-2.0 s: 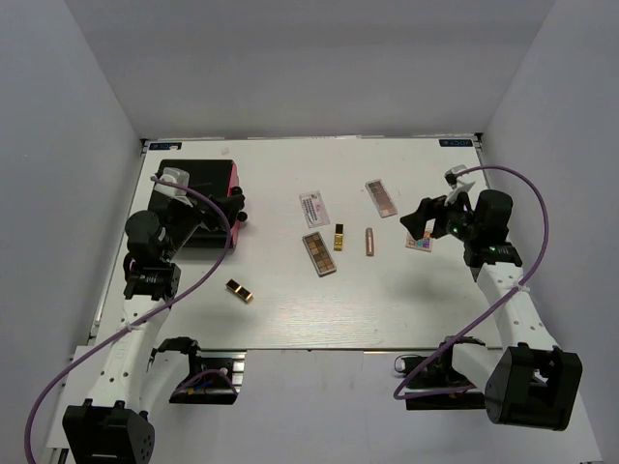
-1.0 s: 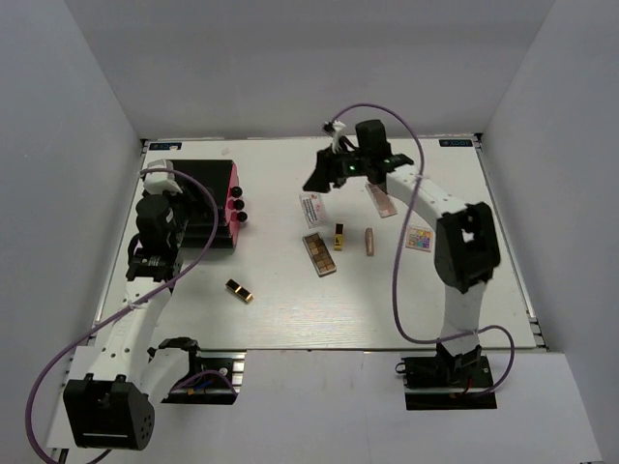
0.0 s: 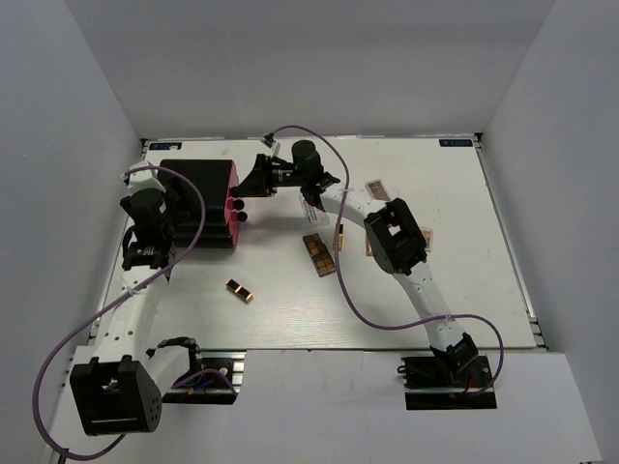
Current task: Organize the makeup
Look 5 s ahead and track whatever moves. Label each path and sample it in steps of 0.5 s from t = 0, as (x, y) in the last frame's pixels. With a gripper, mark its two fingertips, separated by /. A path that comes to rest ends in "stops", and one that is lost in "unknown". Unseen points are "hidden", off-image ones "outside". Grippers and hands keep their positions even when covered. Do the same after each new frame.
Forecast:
pink drawer with black knob: (216, 190) (216, 190) (216, 190) (226, 191) (241, 192) stops
robot's left gripper: (156, 208)/(186, 194) (161, 205)/(191, 192) (164, 203)/(194, 192) (164, 201)/(194, 190) (164, 200)/(194, 188) (166, 200)/(196, 189) (175, 189)/(200, 184) (228, 224)/(239, 222) (244, 284)/(265, 279) (233, 292)/(258, 281) (228, 302)/(255, 288)
robot's right gripper: (234, 192)/(240, 194) (229, 190)/(235, 191) (229, 195)/(232, 195) (245, 195)/(247, 195) (260, 195)/(262, 196) (264, 195)/(269, 195) (288, 208)/(296, 202) (338, 211)/(343, 206) (356, 209)/(365, 204) (360, 208)/(370, 204) (362, 208)/(372, 203)

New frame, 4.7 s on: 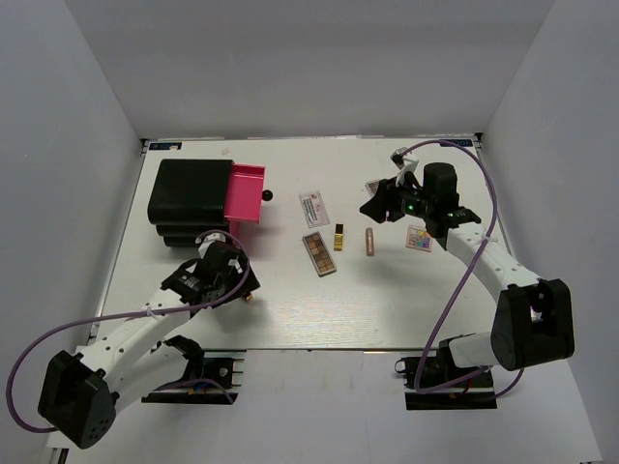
black and gold lipstick: (240, 291) (240, 291) (238, 294) (277, 273) hidden hidden hidden hidden (258, 188) stops
robot's left gripper: (231, 295)/(257, 284) (227, 304)/(253, 290) (233, 296)/(241, 291) (273, 282)/(281, 281) (276, 202)/(286, 202) (237, 178)/(246, 176) (239, 178)/(249, 176) (239, 178)/(254, 174) (237, 170)/(255, 170) (229, 216)/(258, 224) (223, 219)/(253, 229)
robot's right gripper: (360, 208)/(371, 203) (363, 207)/(373, 203) (366, 208)/(376, 204) (366, 208)/(376, 204) (370, 206)/(380, 202) (373, 206)/(382, 203) (374, 206)/(384, 202) (375, 205)/(384, 202) (373, 220)/(380, 218) (368, 236)/(379, 232) (366, 240)/(374, 237)

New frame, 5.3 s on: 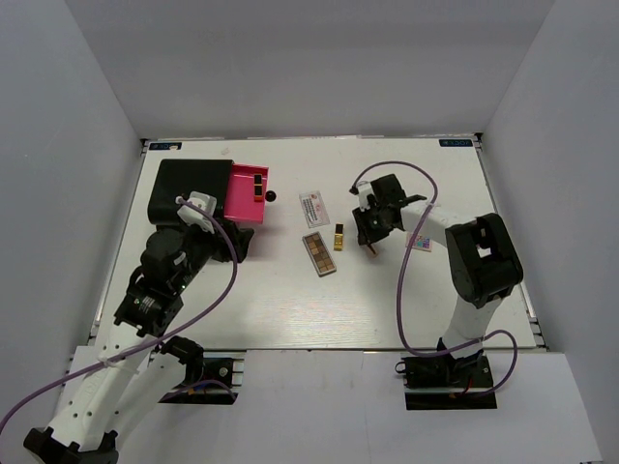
rose gold lipstick tube: (368, 244) (295, 182) (250, 188) (250, 199) stops
robot's left gripper: (222, 219)/(252, 229) (203, 219)/(236, 224) (192, 218)/(225, 220) (195, 218)/(228, 220) (272, 218)/(274, 219) (332, 219)/(354, 225) (330, 236)/(353, 241) (329, 238)/(348, 242) (335, 239)/(345, 241) (330, 214)/(338, 216) (259, 169)/(268, 169)
robot's right gripper: (359, 242)/(364, 240) (285, 178)/(288, 174) (241, 183)/(245, 181) (236, 180)/(244, 175) (307, 147)/(307, 147) (383, 206)/(393, 206) (395, 201)/(405, 202) stops

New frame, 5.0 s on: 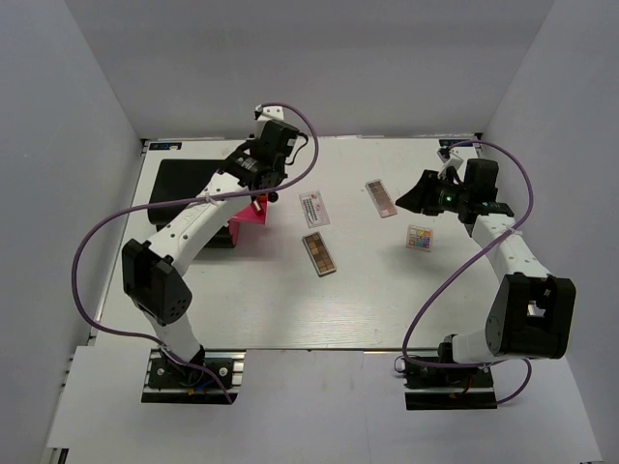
pink drawer with black knob: (249, 194) (249, 194) (249, 194) (250, 194) (250, 194) (250, 194) (249, 194) (238, 192) (221, 192) stops
gold lipstick with black cap: hidden hidden (245, 193) (243, 196) (243, 196) (243, 196) (243, 196) (232, 194) hidden hidden hidden
robot's left gripper: (262, 167)/(271, 167) (236, 184)/(245, 184) (228, 186)/(249, 187) (234, 170)/(234, 170) (150, 166)/(150, 166) (124, 191)/(146, 174) (151, 196)/(171, 179) (154, 198)/(174, 181) stops
robot's right gripper: (397, 201)/(403, 202) (396, 201)/(403, 202) (396, 201)/(402, 202) (380, 210)/(380, 210) (321, 186)/(321, 186) (293, 188)/(293, 188) (275, 187)/(275, 187) (260, 186)/(260, 186) (242, 195)/(242, 195) (237, 194)/(243, 188) (245, 200)/(251, 194)

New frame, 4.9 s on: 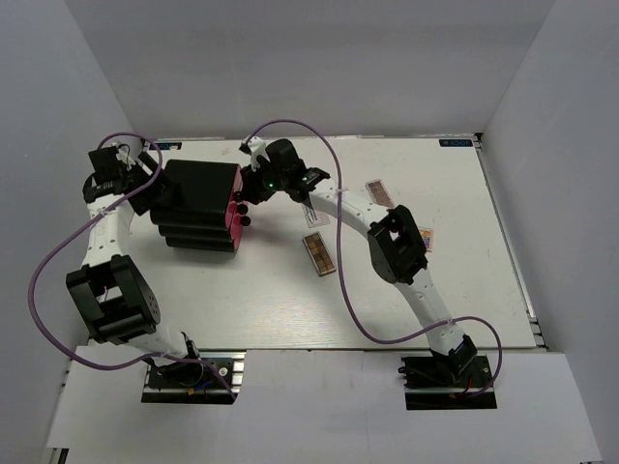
pink drawer with black knob: (221, 208) (221, 208) (221, 208) (221, 208) (221, 208) (245, 211) stops
robot's left gripper: (157, 201)/(176, 182) (153, 201)/(171, 180) (156, 203)/(174, 182) (156, 203)/(174, 182) (156, 204)/(173, 183) (154, 206)/(171, 185) (149, 199)/(166, 177) (146, 163)/(166, 143) (245, 180)/(265, 170) (303, 232)/(331, 232) (307, 242)/(334, 240)
robot's right gripper: (241, 197)/(247, 191) (254, 202)/(264, 194) (243, 215)/(251, 206) (238, 214)/(245, 206) (241, 212)/(244, 209) (263, 218)/(266, 214) (266, 219)/(272, 212) (281, 222)/(291, 210) (342, 204)/(364, 192) (395, 205)/(404, 204) (404, 207)/(414, 206)

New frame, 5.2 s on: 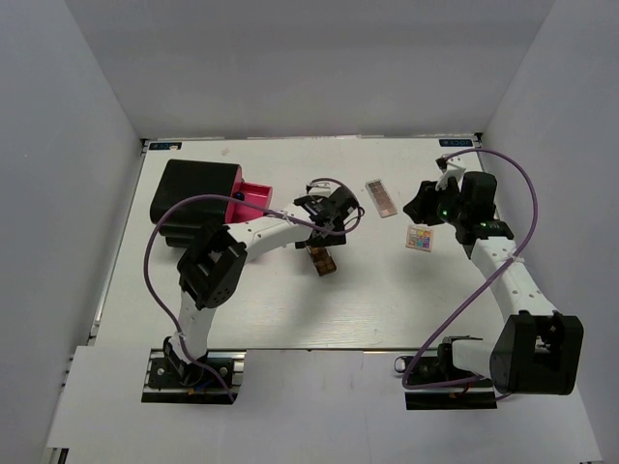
brown eyeshadow palette: (319, 254) (319, 254) (319, 255) (320, 247) (310, 218) (277, 190) (259, 188) (251, 195) (251, 199) stops
robot's left gripper: (305, 244)/(332, 242) (304, 249)/(331, 244) (305, 254)/(328, 249) (311, 255)/(330, 254) (300, 205)/(321, 207) (263, 185)/(283, 189) (248, 179)/(266, 185) (240, 190)/(256, 195) (242, 195)/(257, 201) (245, 197)/(260, 203) (244, 196)/(261, 203)

